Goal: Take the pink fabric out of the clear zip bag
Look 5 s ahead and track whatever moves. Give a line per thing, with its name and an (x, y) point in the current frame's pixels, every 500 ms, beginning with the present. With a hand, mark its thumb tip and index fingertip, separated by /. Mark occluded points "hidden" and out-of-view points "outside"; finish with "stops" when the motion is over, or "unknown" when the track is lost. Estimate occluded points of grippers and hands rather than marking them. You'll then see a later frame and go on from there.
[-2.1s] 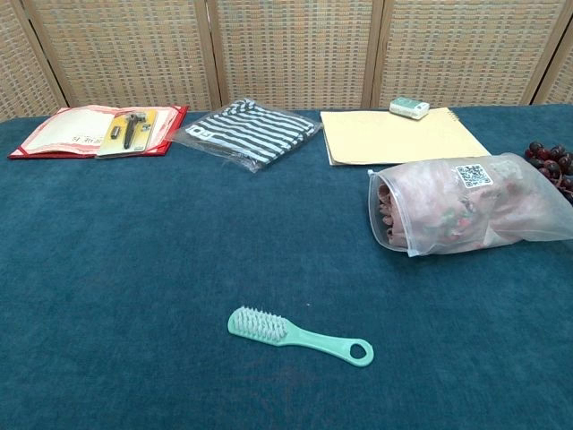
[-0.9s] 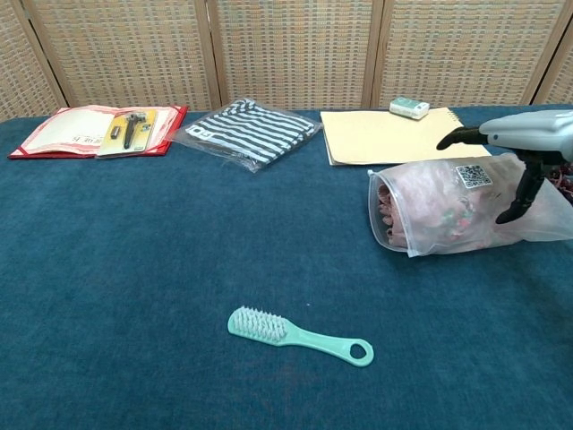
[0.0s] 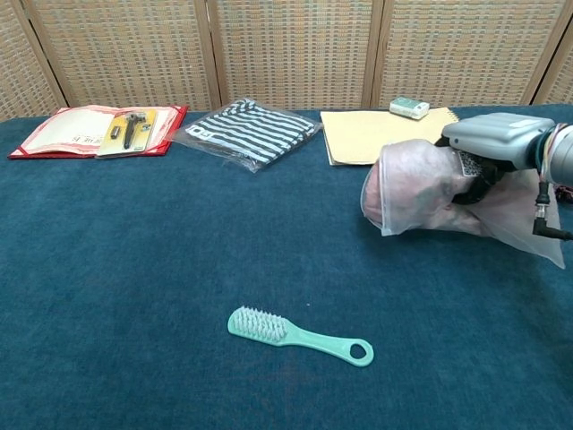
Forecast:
clear zip bag: (462, 194) (360, 140) (296, 143) (299, 140) (308, 139) (315, 141) (317, 138) (321, 139) (327, 151) (316, 190) (311, 195)
pink floral fabric: (448, 189) (342, 133) (278, 137) (281, 134) (290, 133) (298, 135) (301, 132) (304, 133) (306, 143) (298, 179) (295, 185)
left robot hand: outside (36, 139)/(68, 20) (152, 140)/(173, 87) (180, 146)/(199, 99) (214, 161)/(226, 102) (226, 154)/(240, 99) (234, 154)/(251, 100) (241, 147)/(254, 103) (240, 156)/(256, 113) (227, 172)/(244, 131) (226, 168)/(246, 123)
right robot hand: (454, 200)/(425, 164) (353, 147)/(333, 103) (291, 150)/(273, 108) (292, 148)/(277, 105) (298, 146)/(285, 104) (306, 147)/(292, 106) (307, 144)/(294, 103) (311, 144)/(298, 104) (319, 154)/(311, 114) (365, 190)/(339, 136) (436, 209)/(372, 124)

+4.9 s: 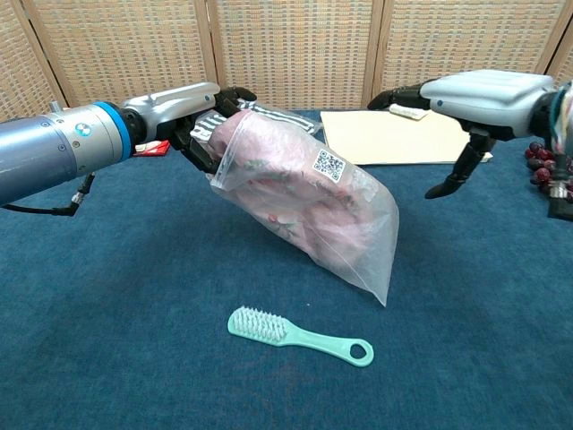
clear zip bag: (311, 195) (312, 192) (311, 193) (314, 194) (313, 194) (307, 193) (303, 194) (303, 194) (308, 191) (347, 184) (425, 177)
pink floral fabric: (295, 186) (296, 182) (296, 184) (298, 185) (298, 186) (295, 186) (292, 188) (291, 188) (280, 177) (229, 152) (142, 135)
left robot hand: (226, 169)/(244, 125) (230, 162)/(252, 114) (230, 165)/(253, 117) (232, 166)/(254, 118) (234, 168)/(255, 120) (231, 167)/(252, 120) (229, 168)/(249, 122) (228, 169)/(249, 123) (218, 154)/(236, 109) (172, 125)/(184, 83) (91, 111)/(99, 71)
right robot hand: (426, 196)/(369, 107) (476, 262)/(385, 194) (426, 282)/(339, 238) (411, 284)/(329, 250) (384, 284)/(312, 256) (369, 277)/(321, 262) (361, 273)/(334, 266) (360, 272)/(341, 266) (372, 265)/(352, 259) (425, 242)/(403, 237) (512, 214)/(489, 208)

